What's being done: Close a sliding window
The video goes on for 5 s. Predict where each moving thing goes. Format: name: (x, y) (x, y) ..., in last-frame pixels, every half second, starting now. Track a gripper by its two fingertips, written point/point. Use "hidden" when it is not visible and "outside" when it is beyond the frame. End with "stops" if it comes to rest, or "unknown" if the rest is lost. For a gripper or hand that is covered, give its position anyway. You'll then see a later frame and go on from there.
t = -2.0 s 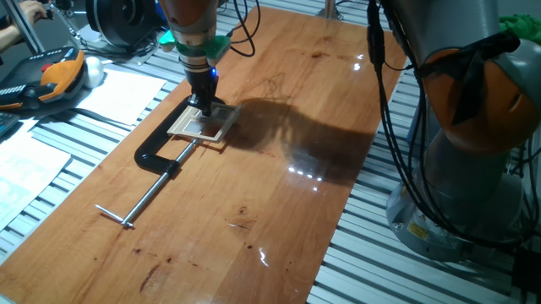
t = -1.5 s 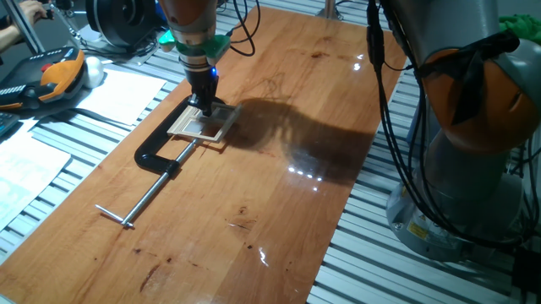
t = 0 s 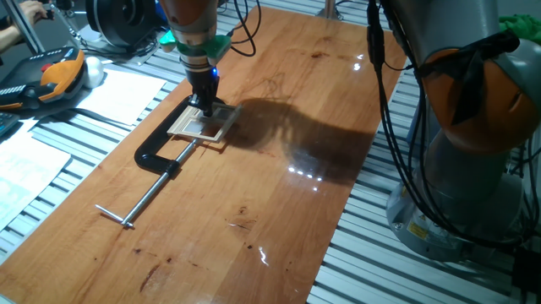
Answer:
gripper: (207, 113)/(207, 113) (207, 113)/(207, 113) (206, 113)/(206, 113) (202, 109)/(202, 109) (198, 113)/(198, 113) (197, 114)/(197, 114) (195, 118)/(195, 118) (194, 120)/(194, 120) stops

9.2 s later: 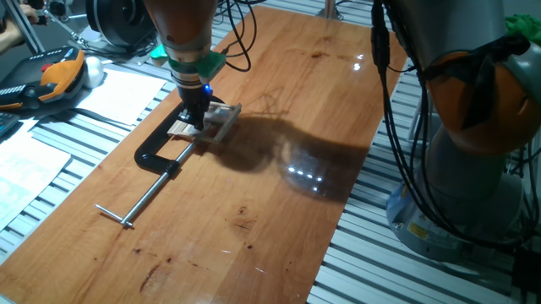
gripper: (197, 126)/(197, 126) (198, 126)/(198, 126) (200, 126)/(200, 126) (202, 127)/(202, 127) (197, 122)/(197, 122) (191, 121)/(191, 121) (188, 118)/(188, 118) stops

